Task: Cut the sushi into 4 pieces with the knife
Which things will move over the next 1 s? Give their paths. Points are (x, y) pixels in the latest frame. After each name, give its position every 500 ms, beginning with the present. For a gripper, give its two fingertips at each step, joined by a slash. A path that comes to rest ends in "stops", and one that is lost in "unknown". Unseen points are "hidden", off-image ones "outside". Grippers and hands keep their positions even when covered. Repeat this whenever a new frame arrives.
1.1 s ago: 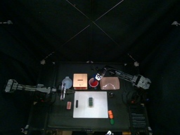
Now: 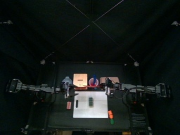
red plastic knife: (93, 87) (88, 90) (88, 91)
left gripper: (78, 87)/(78, 94) (83, 87)/(84, 94) (85, 91)/(85, 92)
right gripper: (96, 86)/(96, 87) (97, 90)/(97, 91) (95, 90)/(95, 91)

